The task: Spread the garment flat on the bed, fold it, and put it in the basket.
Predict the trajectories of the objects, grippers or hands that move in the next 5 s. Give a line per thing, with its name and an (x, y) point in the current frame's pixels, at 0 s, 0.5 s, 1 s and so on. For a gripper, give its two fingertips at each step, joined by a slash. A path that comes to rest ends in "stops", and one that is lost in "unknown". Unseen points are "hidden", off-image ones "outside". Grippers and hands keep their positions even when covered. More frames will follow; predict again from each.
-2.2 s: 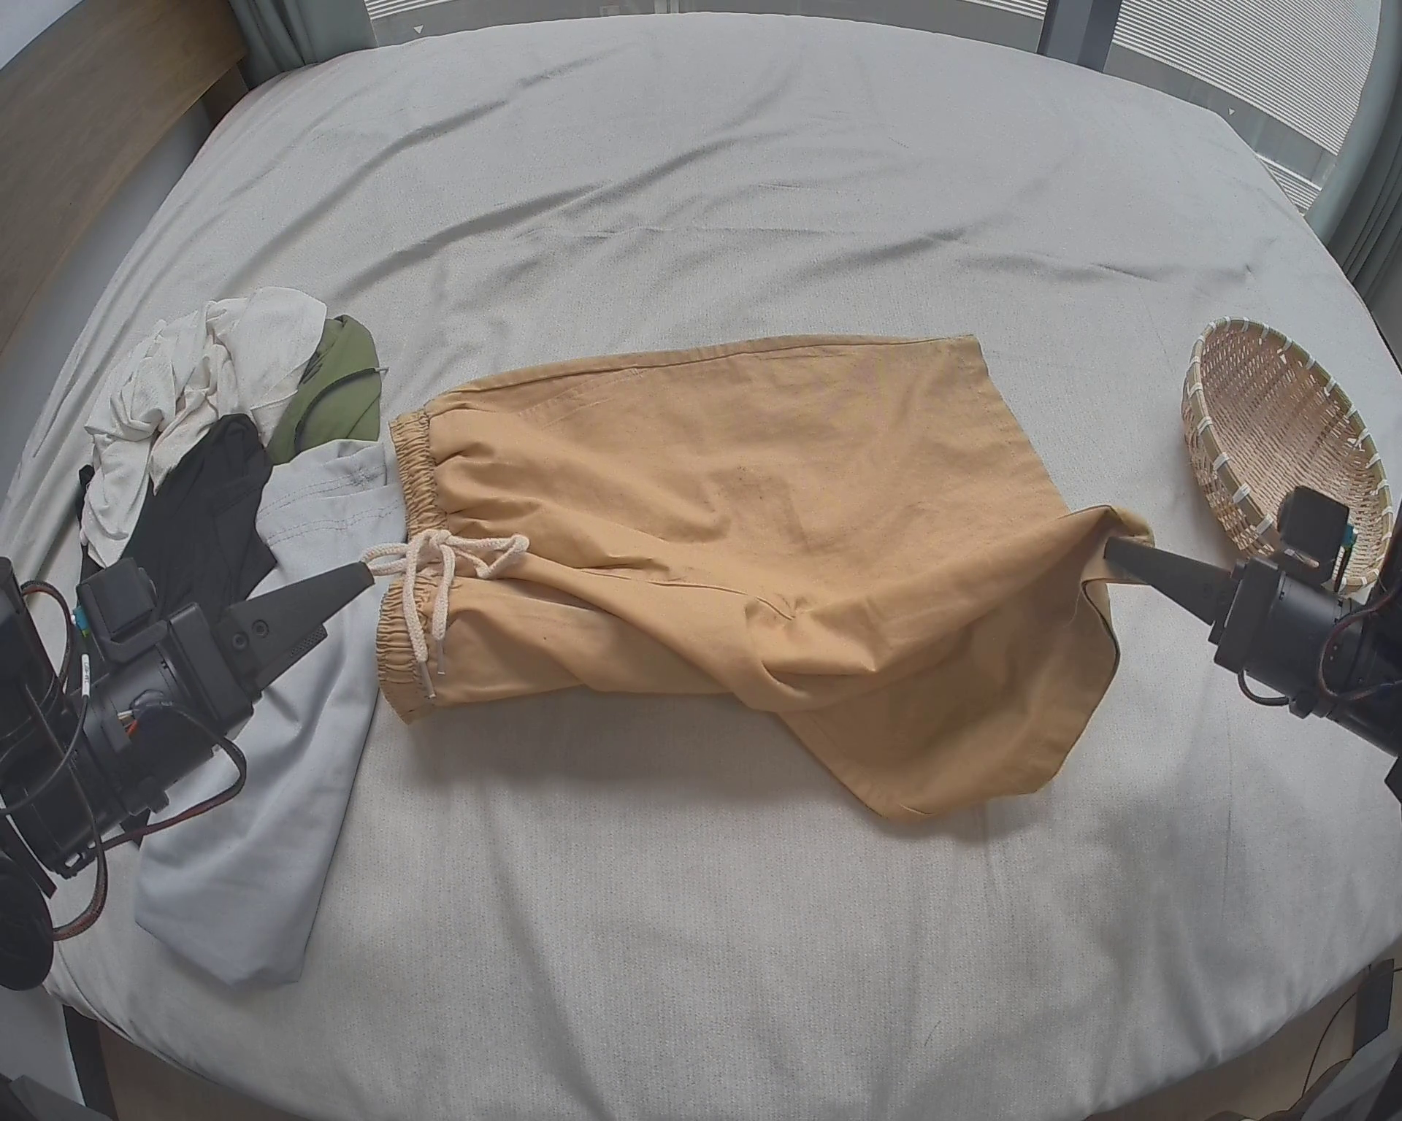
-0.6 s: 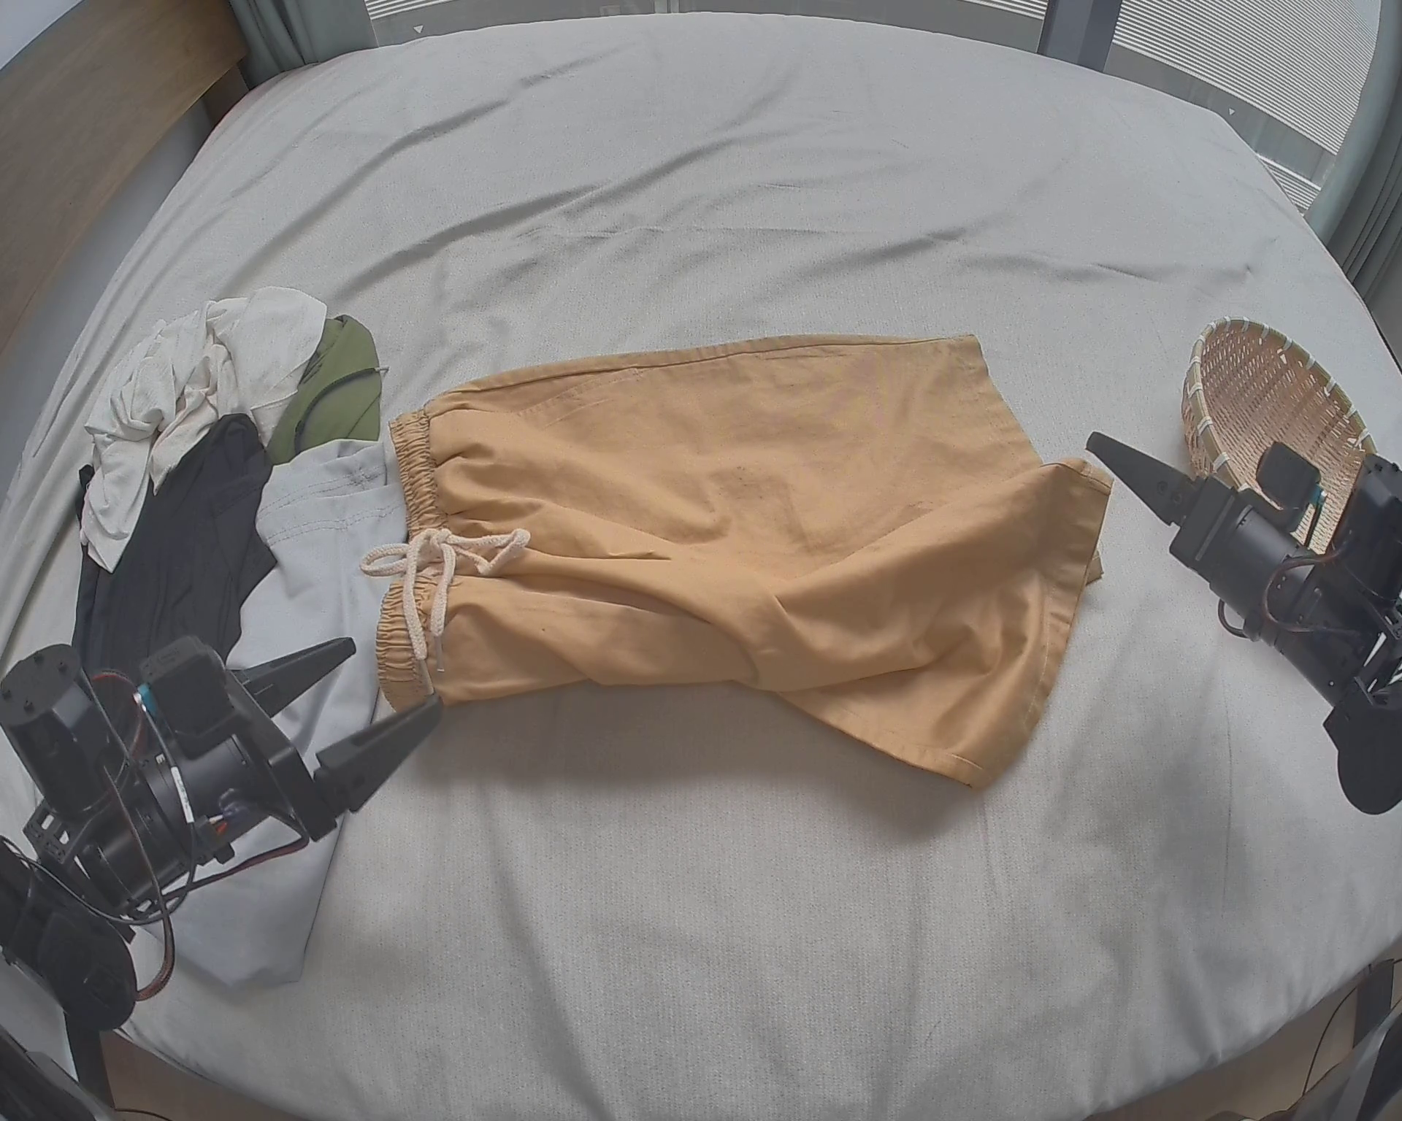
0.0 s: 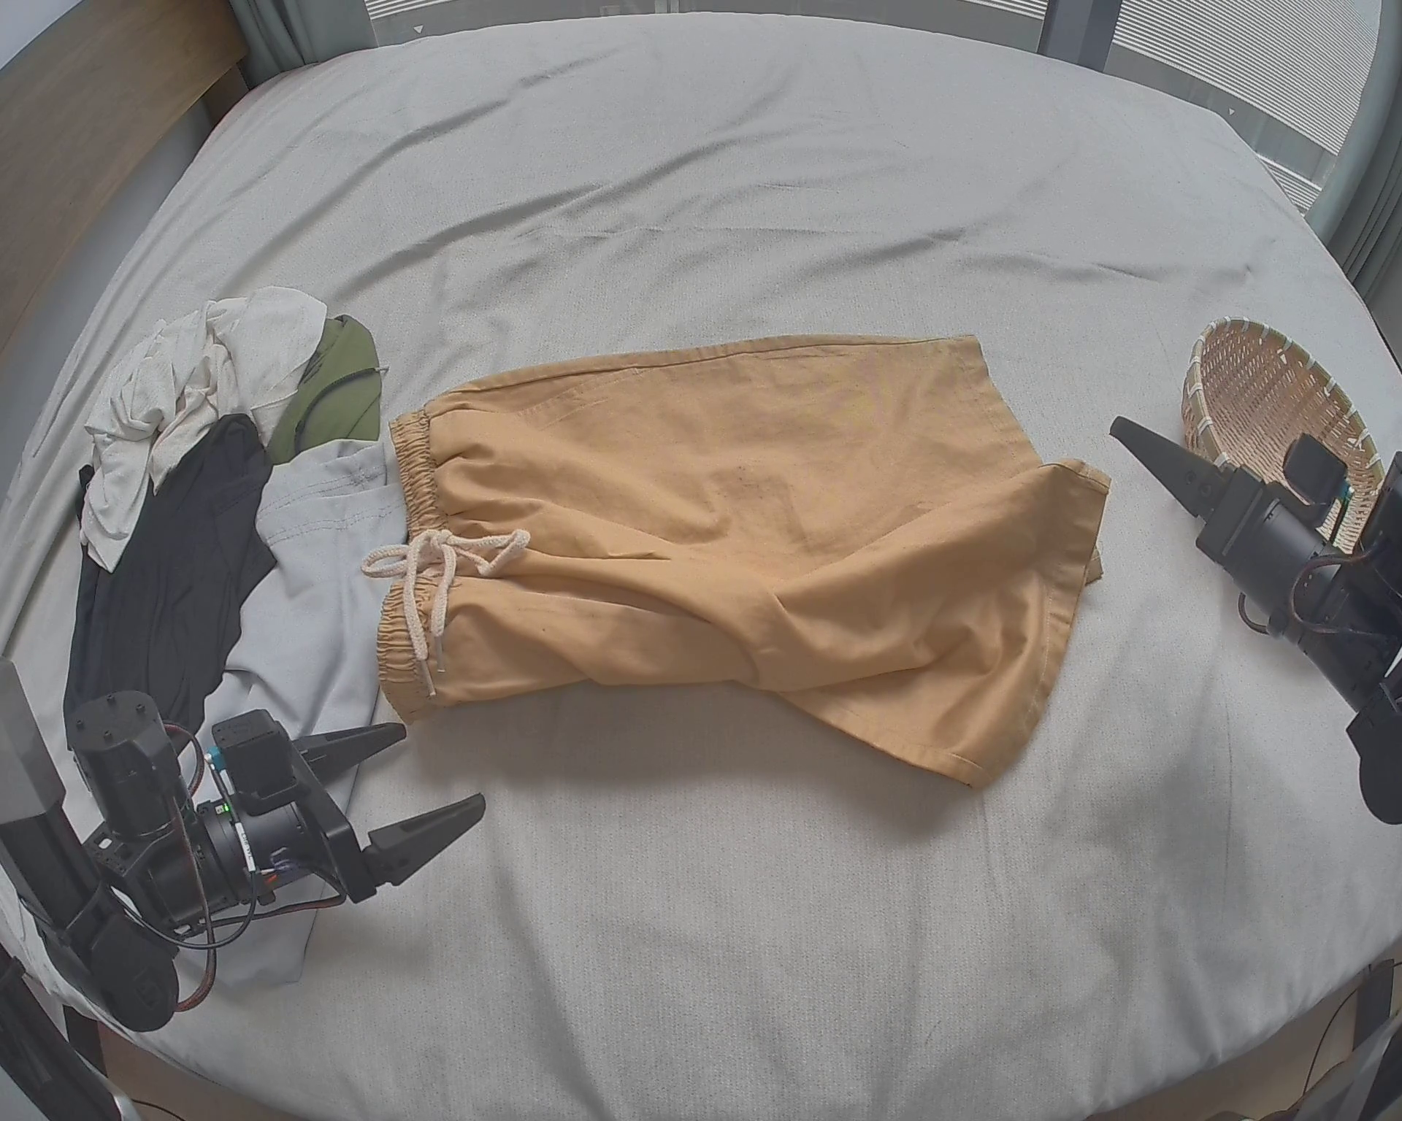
tan drawstring shorts: (767, 541) (767, 539) (767, 539) (767, 538) (763, 541) (742, 565) (735, 566) (734, 565) (737, 568) stops
robot's left gripper: (401, 725)/(476, 795) (411, 714)/(415, 717) (381, 683)/(446, 739) (413, 666)/(475, 723) (454, 692)/(459, 697) (406, 668)/(409, 668) (384, 631)/(387, 630) (387, 615)/(391, 614) (393, 630)/(397, 629) (399, 645)/(403, 645) (397, 670)/(401, 670)
robot's right gripper: (1126, 413)/(1169, 454) (1134, 414)/(1177, 455) (1137, 431)/(1179, 470) (1136, 436)/(1179, 474) (1141, 452)/(1183, 489) (1117, 611)/(1165, 631) (1046, 757)/(1101, 750) (996, 723)/(1054, 717) (955, 703)/(1010, 703) (1039, 720)/(1080, 721) (1009, 771)/(1060, 768)

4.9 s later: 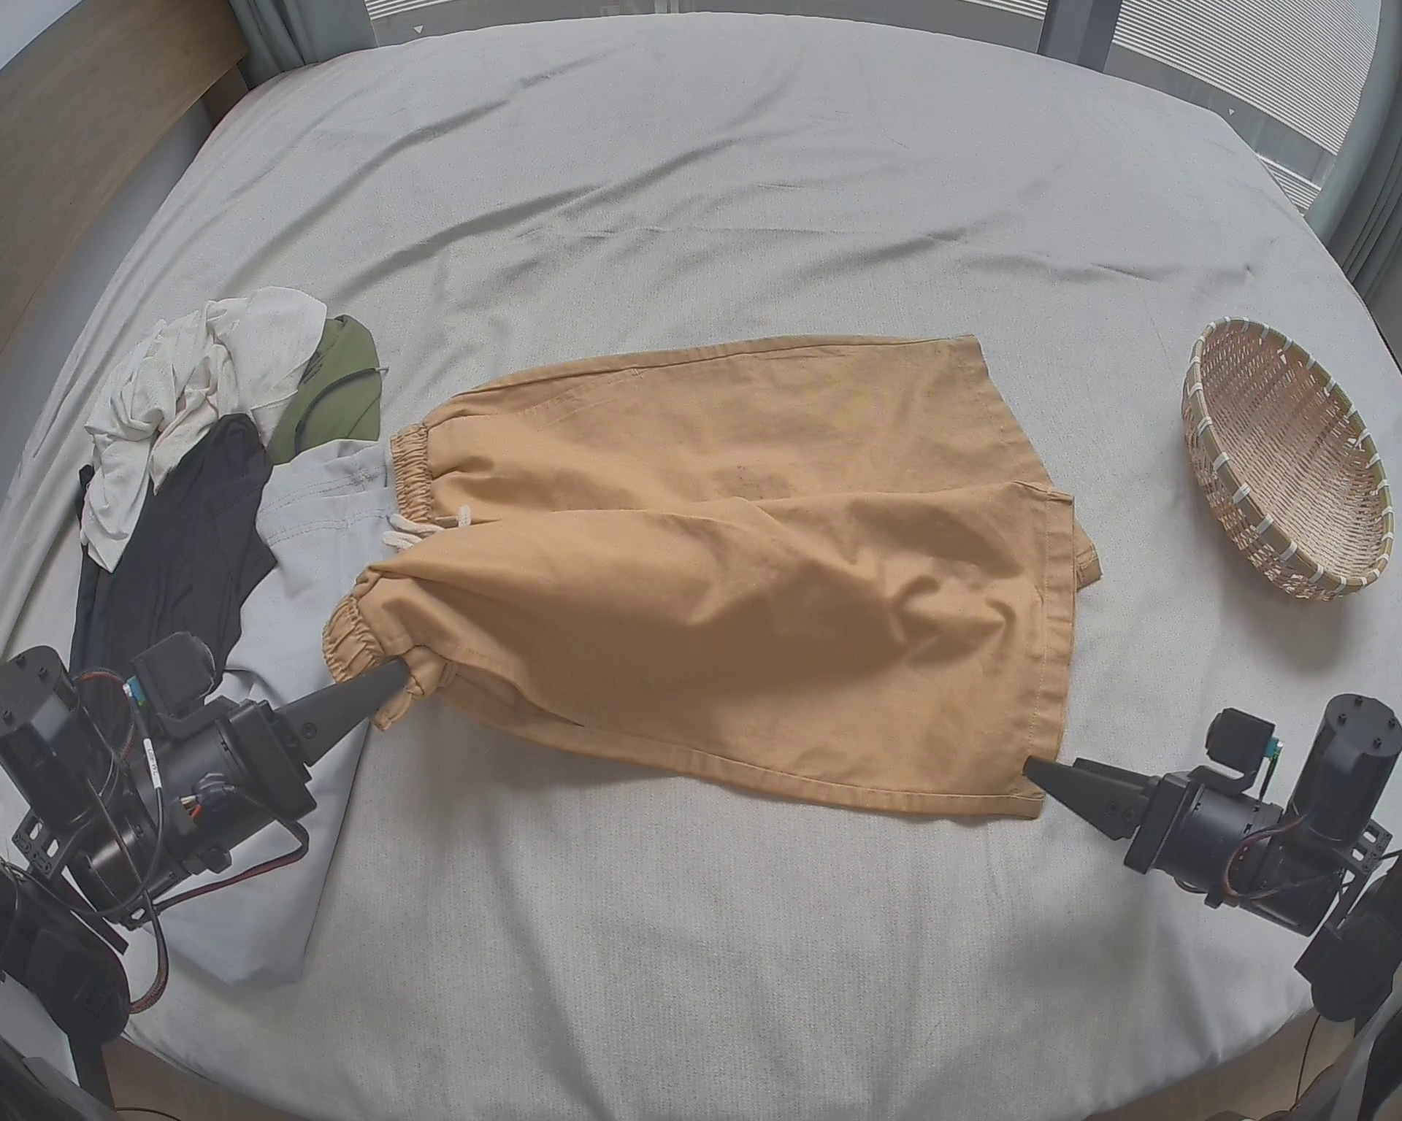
tan drawstring shorts: (743, 574) (743, 574) (743, 574) (752, 599) (763, 635) (767, 656) (765, 673) (765, 685) stops
robot's left gripper: (397, 669)/(401, 668) (397, 672)/(401, 672) (399, 694)/(403, 693) (415, 786)/(420, 785) (446, 882)/(451, 881) (421, 865)/(426, 864) (416, 886)/(421, 884) (417, 929)/(424, 928) (363, 936)/(416, 923) (347, 942)/(404, 944) (369, 917)/(443, 939)
robot's right gripper: (1028, 760)/(1075, 760) (979, 792)/(1024, 786) (1016, 798)/(1019, 797) (1071, 841)/(1074, 841) (1133, 875)/(1136, 874) (1144, 903)/(1147, 902) (1146, 926)/(1150, 924) (1143, 939)/(1148, 937) (1129, 935)/(1190, 909) (1146, 919)/(1204, 894) (1146, 918)/(1204, 893)

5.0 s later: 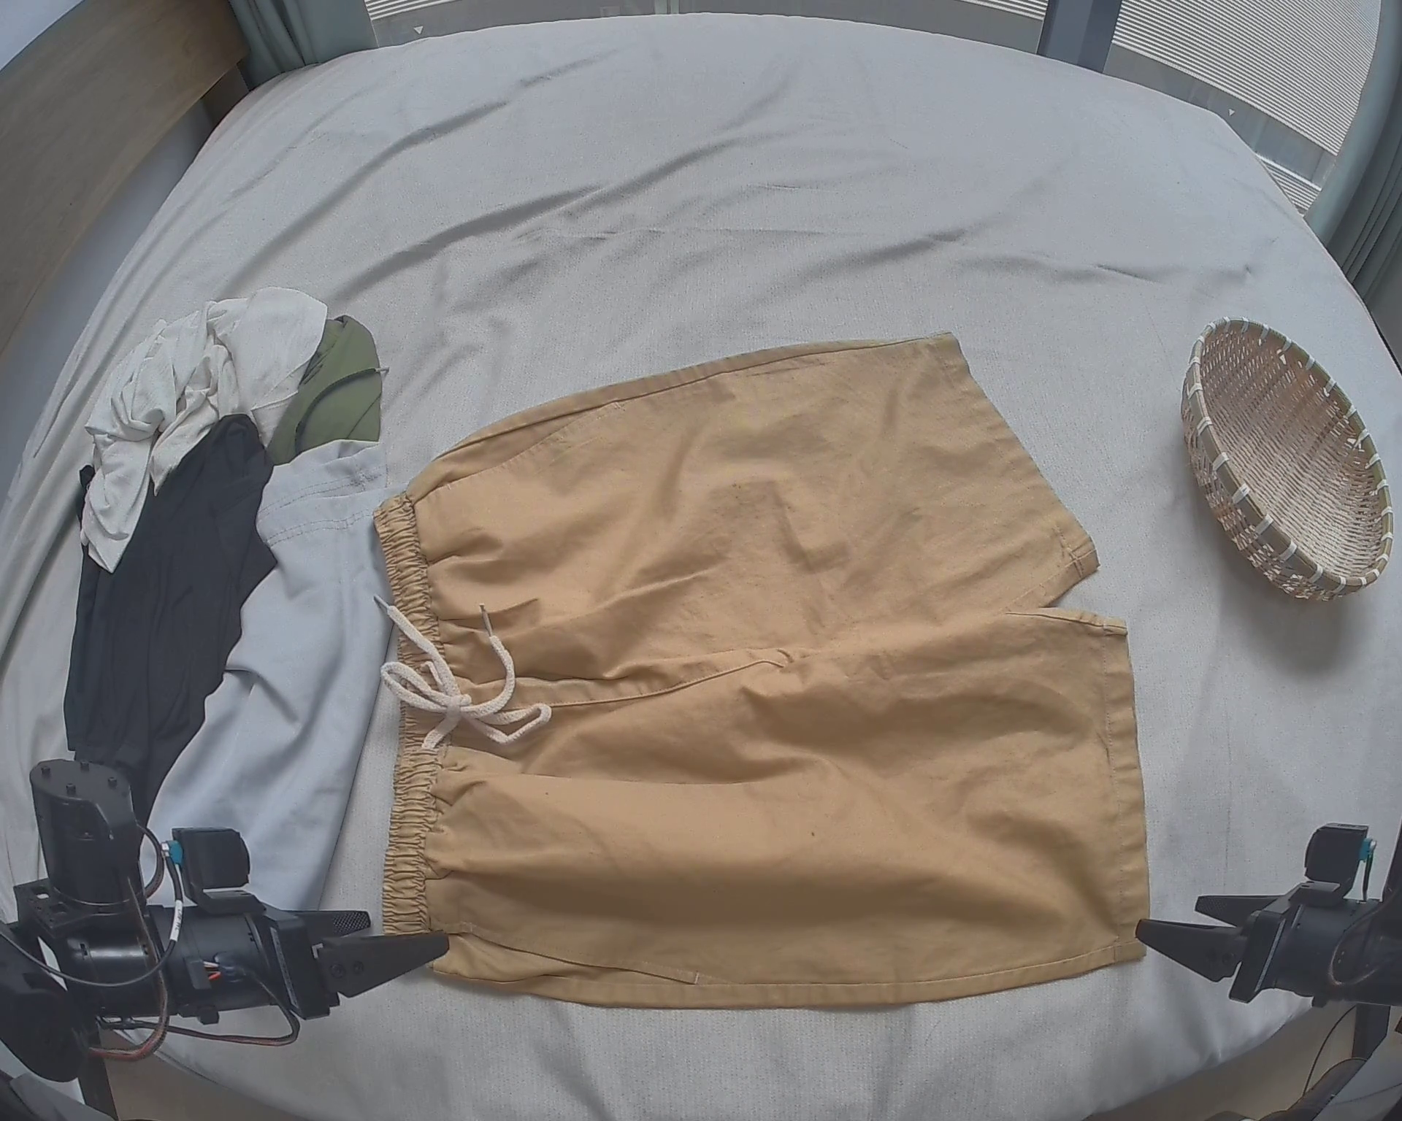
robot's left gripper: (369, 917)/(443, 939) (389, 917)/(465, 936) (426, 922)/(439, 925) (426, 939)/(432, 940) (398, 942)/(473, 966) (430, 952)/(443, 957) (432, 939)/(438, 941) (431, 943)/(437, 945) (429, 951)/(435, 953) (421, 1011)/(428, 1013) (423, 1023)/(429, 1025)
robot's right gripper: (1146, 918)/(1204, 893) (1147, 918)/(1205, 893) (1145, 920)/(1204, 895) (1132, 925)/(1191, 901) (1128, 929)/(1187, 905) (1125, 933)/(1184, 908) (1108, 928)/(1168, 905) (1080, 947)/(1142, 923) (1104, 936)/(1108, 935) (1119, 990)/(1123, 989) (1151, 982)/(1155, 980)

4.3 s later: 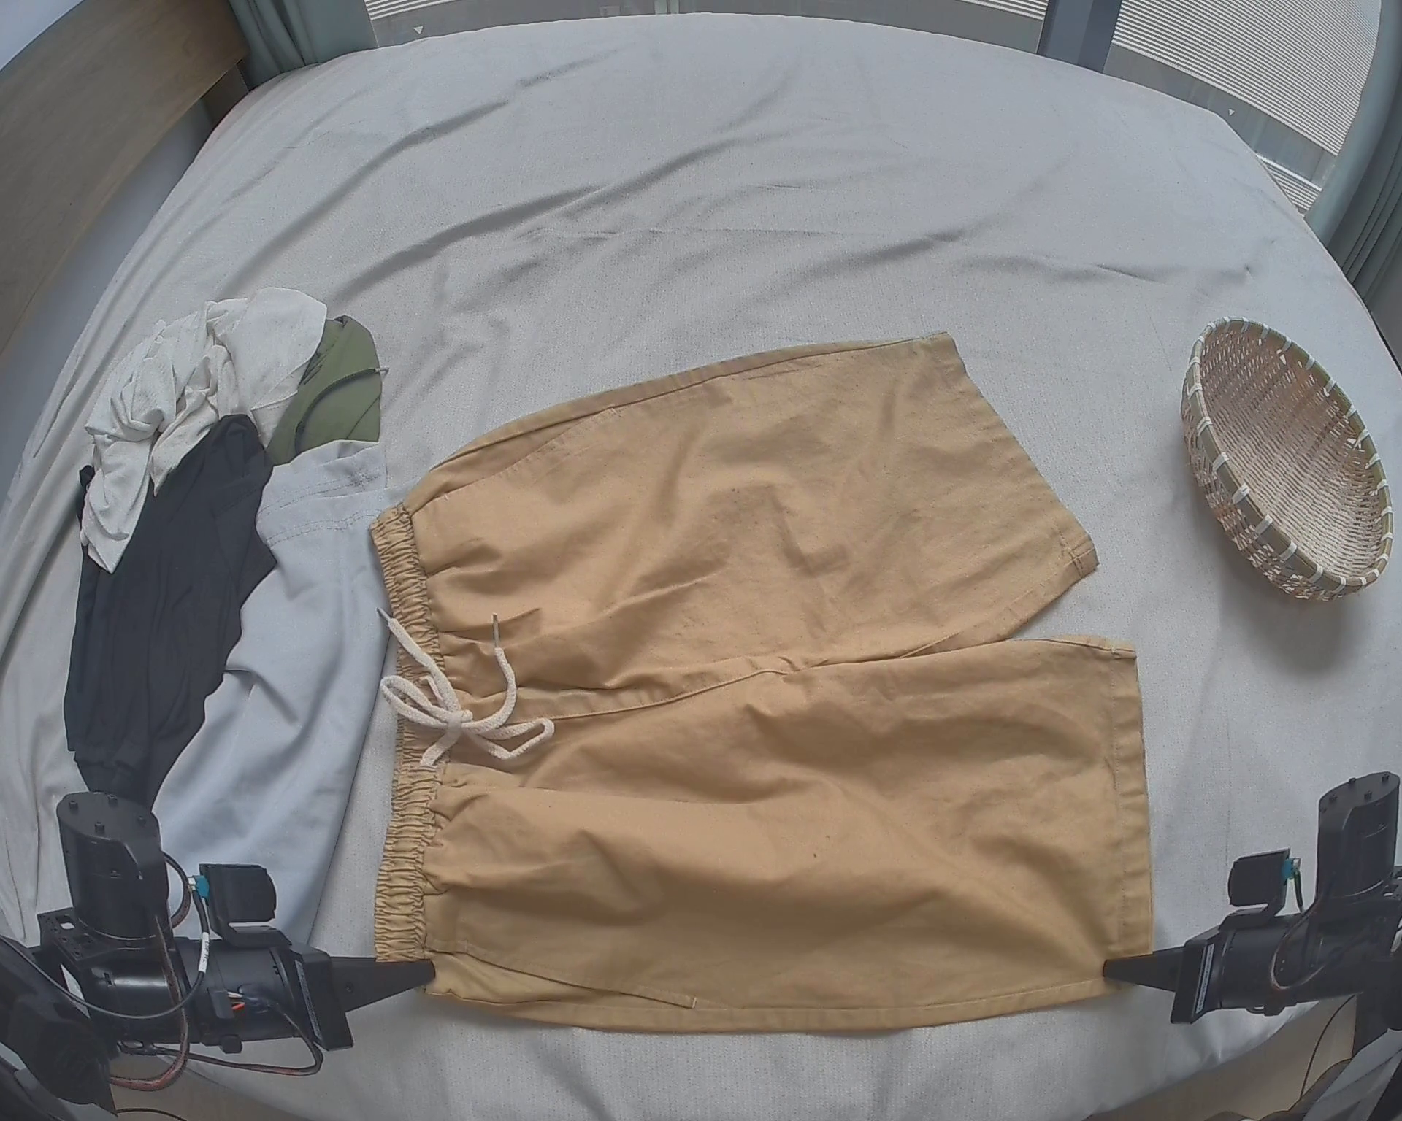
tan drawstring shorts: (765, 701) (766, 673) (767, 645) (769, 617) (767, 586) (762, 567) (753, 558) (744, 551) (735, 546) (725, 545) (714, 550)
robot's left gripper: (423, 972)/(429, 974) (423, 1038)/(429, 1040) (405, 933)/(410, 934) (346, 731)/(349, 728) (341, 701)/(344, 697) (343, 692)/(347, 688) (350, 674)/(354, 669) (341, 652)/(344, 646) (354, 656)/(358, 650) (346, 640)/(358, 618) (306, 639)/(345, 556)
robot's right gripper: (1111, 962)/(1115, 961) (1137, 1005)/(1140, 1002) (1212, 835)/(1214, 833) (1265, 573)/(1267, 574) (1220, 415)/(1223, 418) (1165, 352)/(1167, 356) (1099, 303)/(1103, 306) (1071, 294)/(1075, 297) (1038, 285)/(1042, 288) (998, 293)/(1017, 305) (979, 343)/(1050, 386)

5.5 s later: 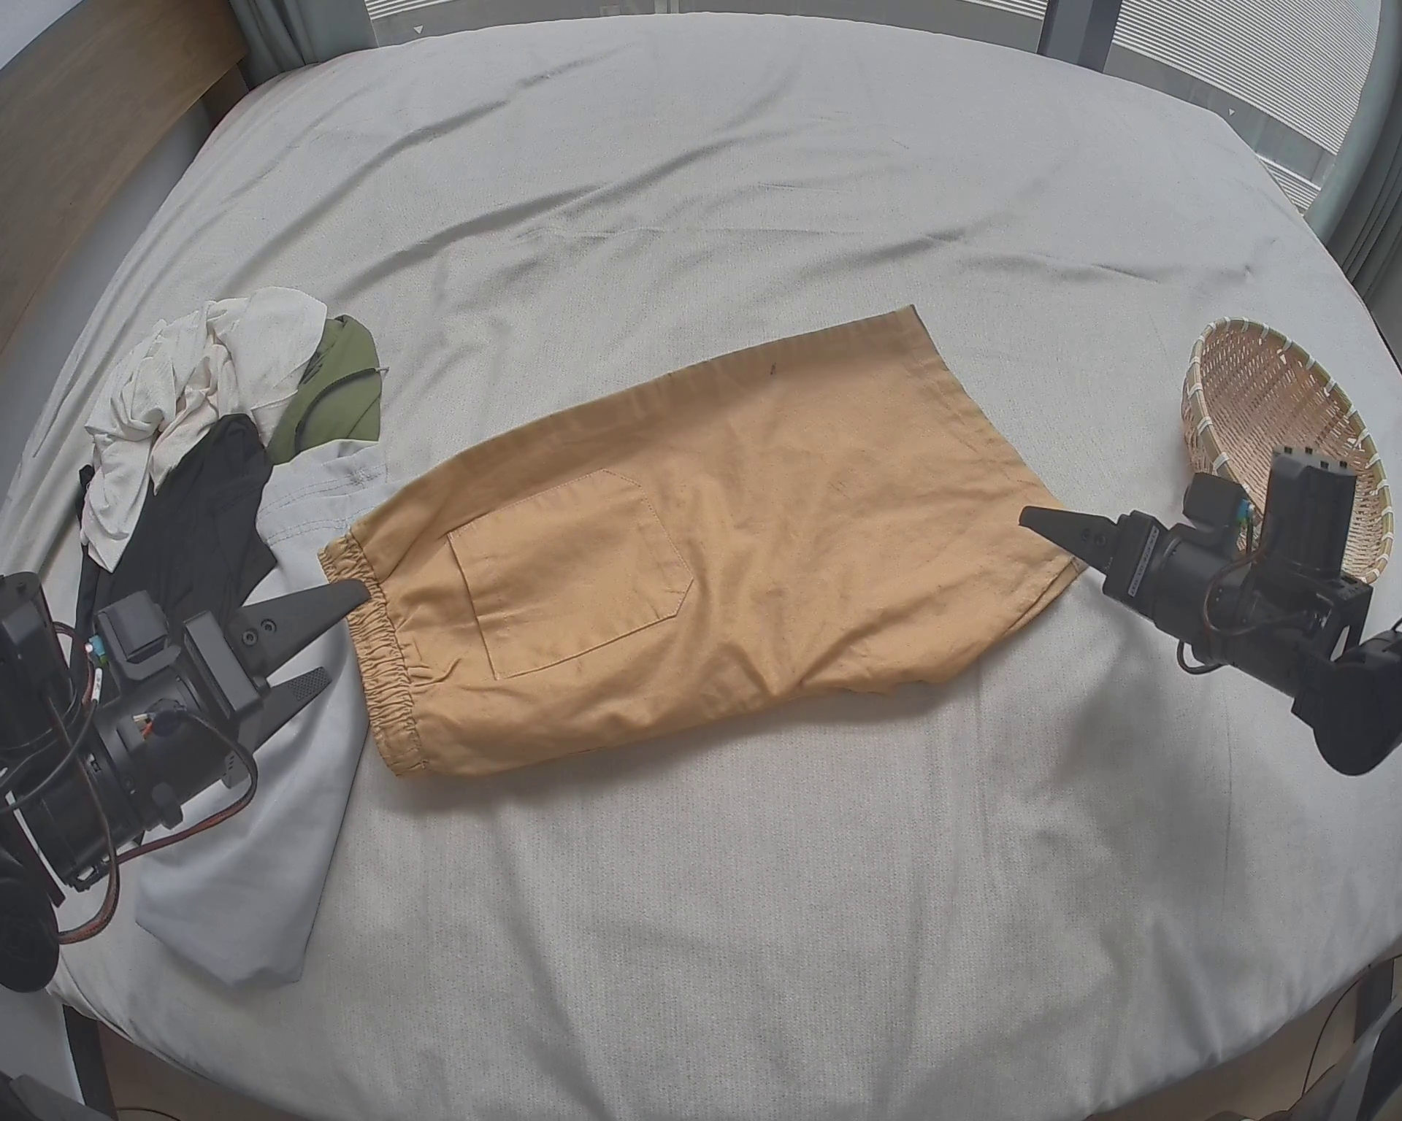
tan drawstring shorts: (714, 550) (714, 550) (714, 550) (728, 555) (792, 582) (821, 593) (821, 593) (821, 593) (821, 593) (821, 595) (738, 635)
robot's left gripper: (324, 673)/(360, 594) (322, 684)/(356, 608) (322, 696)/(359, 619) (349, 785)/(393, 722) (389, 820)/(444, 769) (426, 794)/(486, 743) (473, 761)/(539, 717) (506, 726)/(568, 680) (532, 699)/(587, 647) (548, 690)/(576, 665) (483, 716)/(492, 706)
robot's right gripper: (1032, 509)/(1095, 549) (1002, 556)/(1068, 592) (970, 492)/(1036, 539) (1036, 553)/(1040, 556) (1147, 579)/(1150, 581) (1134, 590)/(1195, 621) (1168, 599)/(1233, 628) (1171, 606)/(1235, 635) (1168, 629)/(1232, 656) (1175, 644)/(1237, 669) (1183, 641)/(1241, 670)

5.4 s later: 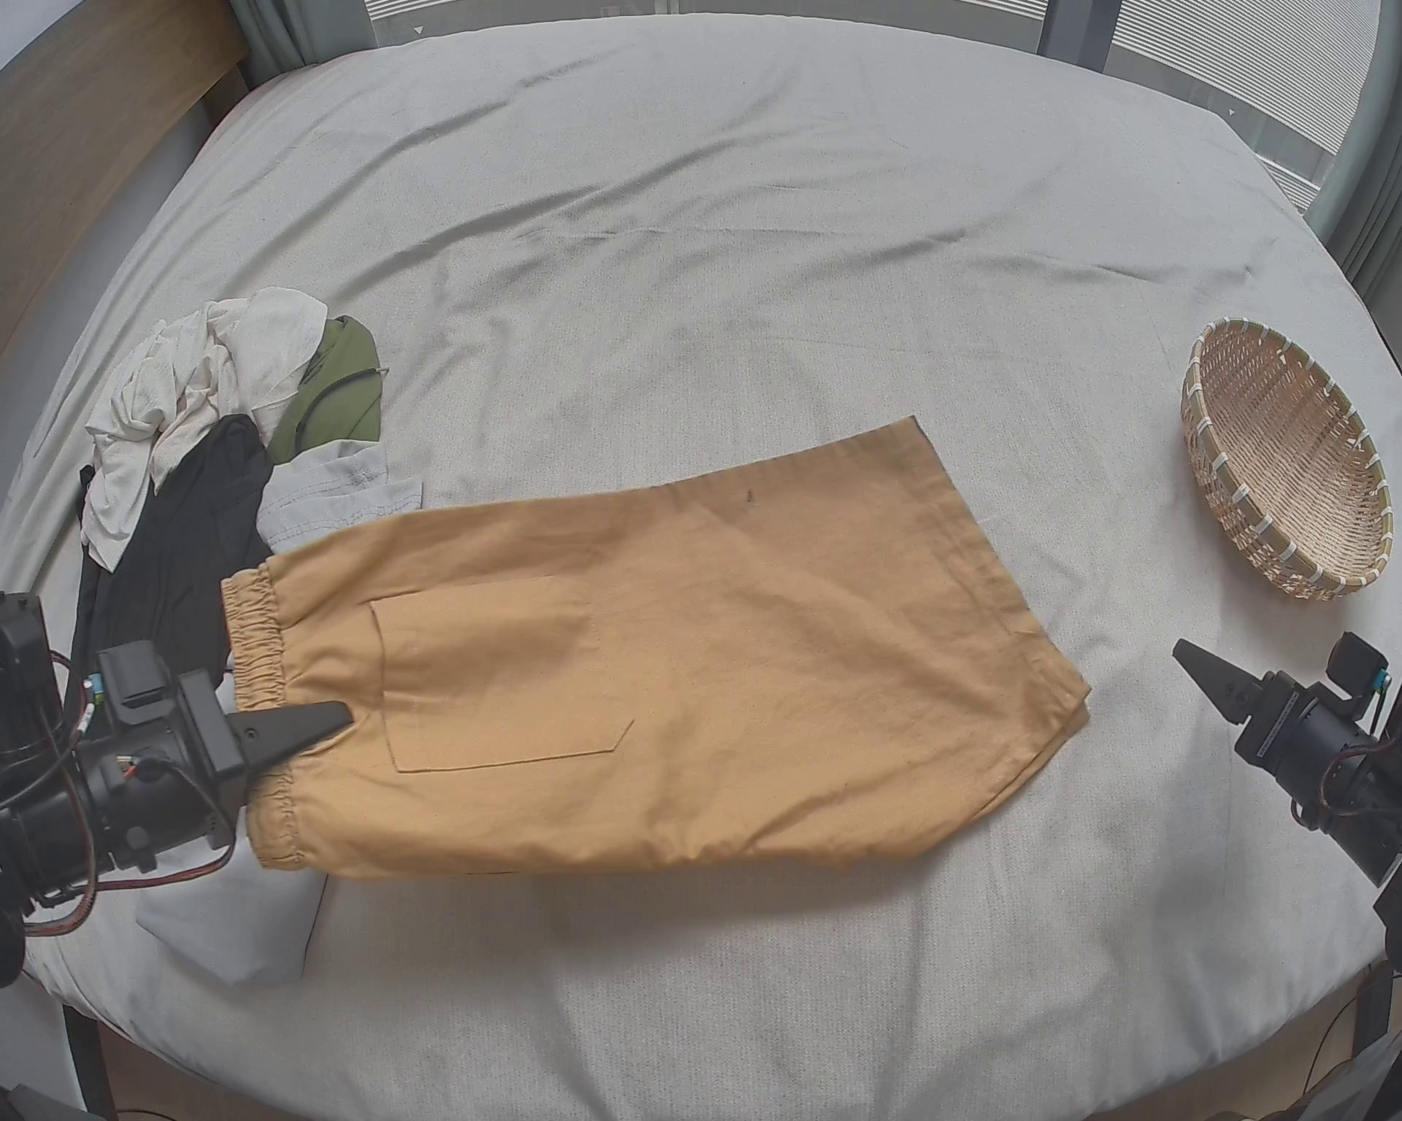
tan drawstring shorts: (655, 674) (613, 677) (648, 672) (725, 663) (777, 658) (791, 660) (796, 666) stops
robot's left gripper: (328, 727)/(334, 716) (287, 682)/(293, 671) (416, 634)/(426, 625) (644, 603)/(661, 597) (821, 603)/(842, 599) (866, 613)/(886, 609) (883, 628)/(920, 621) (835, 668)/(966, 638) (633, 725)/(752, 698) (476, 756)/(559, 722) (450, 775)/(522, 743)
robot's right gripper: (1187, 636)/(1242, 670) (1184, 637)/(1237, 672) (1179, 648)/(1233, 680) (1180, 654)/(1233, 687) (1173, 675)/(1225, 705) (1176, 676)/(1226, 707) (1176, 676)/(1225, 707) (1165, 696)/(1214, 723) (1087, 721)/(1136, 749) (997, 698)/(1053, 726) (923, 738)/(988, 756)

